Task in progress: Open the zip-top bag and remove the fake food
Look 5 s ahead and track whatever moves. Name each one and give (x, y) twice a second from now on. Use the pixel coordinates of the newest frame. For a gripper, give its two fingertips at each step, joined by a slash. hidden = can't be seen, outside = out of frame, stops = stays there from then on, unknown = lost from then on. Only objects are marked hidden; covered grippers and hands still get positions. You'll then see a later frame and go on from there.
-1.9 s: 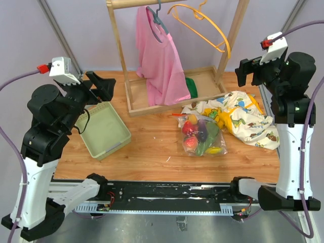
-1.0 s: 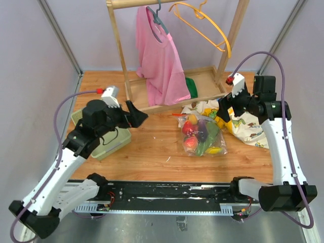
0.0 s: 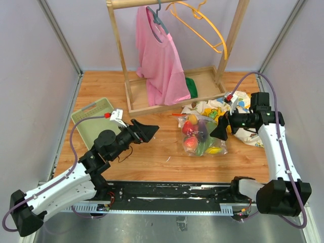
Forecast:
clear zip-top bag of fake food: (202, 135) (202, 135) (202, 135) (202, 135) (202, 135) (200, 136) (197, 138) (195, 139) (190, 140) (181, 136) (179, 138)
robot's left gripper: (147, 126)/(158, 125) (145, 128)/(156, 127) (141, 127)/(151, 126) (148, 130)/(157, 126) (165, 132)/(174, 125) (173, 129)/(182, 121) (176, 132)/(186, 126) (179, 129)/(186, 126) (179, 127)/(179, 127) (175, 124)/(175, 124) (175, 129)/(175, 129)
robot's right gripper: (211, 134)/(220, 123) (212, 132)/(222, 123) (212, 131)/(222, 123) (207, 134)/(215, 124) (202, 142)/(209, 131) (198, 151)/(203, 137) (197, 153)/(201, 139) (196, 155)/(199, 140) (194, 157)/(195, 142) (196, 138)/(197, 120) (199, 127)/(198, 107)

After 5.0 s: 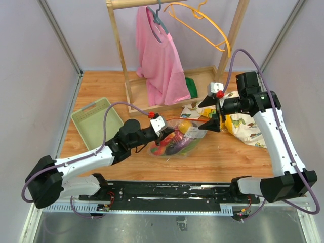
clear zip-top bag of fake food: (179, 138) (176, 140) (175, 140) (183, 136) (193, 130) (191, 132) (189, 133) (188, 133) (184, 136) (178, 138) (178, 138)
robot's left gripper: (175, 130)/(175, 130) (172, 132)/(172, 132) (171, 133)/(171, 133) (165, 127)/(170, 134) (155, 108)/(167, 121) (183, 112)/(191, 130) (191, 118)/(193, 125) (188, 121)/(188, 121) (178, 127)/(178, 127) (177, 127)/(177, 127) (175, 127)/(175, 127)
robot's right gripper: (199, 127)/(198, 107) (201, 133)/(200, 118) (200, 128)/(199, 124) (202, 123)/(202, 123) (206, 115)/(206, 114) (201, 118)/(200, 117) (199, 118)/(199, 118) (199, 121)/(198, 113) (204, 113)/(204, 99) (198, 125)/(197, 111) (192, 128)/(191, 117)

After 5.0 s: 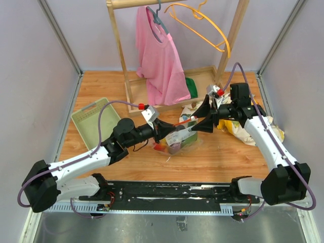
clear zip-top bag of fake food: (178, 138) (177, 139) (174, 138) (173, 138) (174, 138) (173, 140) (172, 142) stops
robot's left gripper: (175, 127)/(175, 127) (175, 127)/(175, 127) (162, 93)/(170, 88) (166, 52)/(171, 31) (171, 42)/(179, 24) (169, 96)/(178, 103) (184, 116)/(189, 126) (190, 121)/(194, 128) (189, 122)/(192, 125) (190, 124)/(190, 124) (188, 123)/(188, 123)
robot's right gripper: (192, 128)/(190, 118) (189, 125)/(188, 123) (188, 124)/(188, 124) (189, 123)/(189, 123) (190, 123)/(189, 122) (189, 126)/(189, 126) (187, 130)/(187, 130) stops

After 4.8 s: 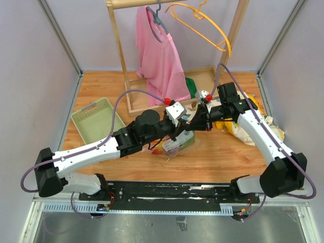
clear zip-top bag of fake food: (171, 142) (171, 142) (171, 142) (171, 142) (171, 143) (173, 143) (181, 138) (185, 137) (190, 135) stops
robot's left gripper: (189, 123)/(189, 123) (186, 123)/(187, 123) (187, 124)/(187, 124) (188, 125)/(188, 125) (186, 124)/(186, 124) (184, 125)/(185, 125) (187, 119)/(187, 120) (186, 116)/(186, 116) (185, 117)/(185, 117) (182, 120)/(182, 120) (179, 124)/(179, 124)
robot's right gripper: (185, 129)/(185, 129) (185, 129)/(185, 129) (186, 130)/(185, 129) (185, 136)/(182, 125) (180, 134)/(180, 133) (180, 132)/(180, 132) (183, 125)/(183, 125) (185, 123)/(185, 123) (185, 121)/(185, 121) stops

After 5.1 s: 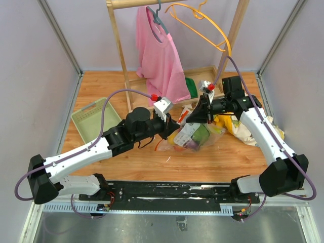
clear zip-top bag of fake food: (191, 134) (191, 132) (192, 130) (192, 130) (193, 130) (195, 129) (198, 128) (200, 126) (202, 127) (202, 131) (202, 133)
robot's left gripper: (179, 124)/(179, 125) (178, 125)/(178, 125) (175, 127)/(176, 128) (171, 130)/(171, 131) (167, 134)/(168, 134) (165, 136)/(165, 136) (163, 139)/(163, 139) (158, 139)/(161, 142) (154, 118)/(164, 123) (170, 125)/(175, 129) (179, 126)/(182, 129)
robot's right gripper: (187, 120)/(187, 120) (191, 117)/(191, 117) (193, 116)/(193, 116) (196, 114)/(196, 114) (197, 113)/(197, 113) (199, 112)/(199, 112) (201, 111)/(201, 111) (201, 111)/(201, 111) (202, 114)/(202, 113) (202, 122)/(202, 121) (202, 123)/(202, 122)

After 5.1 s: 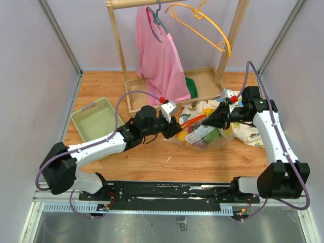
clear zip-top bag of fake food: (202, 133) (202, 133) (202, 133) (202, 133) (202, 132) (193, 121) (184, 124) (181, 130) (186, 132) (191, 136) (194, 136)
robot's left gripper: (180, 126)/(182, 129) (182, 126)/(183, 128) (180, 122)/(183, 125) (181, 124)/(183, 126) (185, 127)/(185, 127) (182, 111)/(182, 111) (181, 115)/(181, 115) (181, 118)/(181, 118) (195, 123)/(195, 123) (207, 127)/(207, 127) (210, 125)/(210, 125)
robot's right gripper: (202, 123)/(202, 122) (202, 123)/(202, 122) (202, 123)/(202, 122) (202, 123)/(202, 122) (202, 122)/(202, 120) (202, 108)/(202, 106) (203, 108)/(205, 99) (211, 118)/(215, 110) (207, 126)/(214, 128) (212, 125)/(220, 128) (220, 133)/(224, 134)

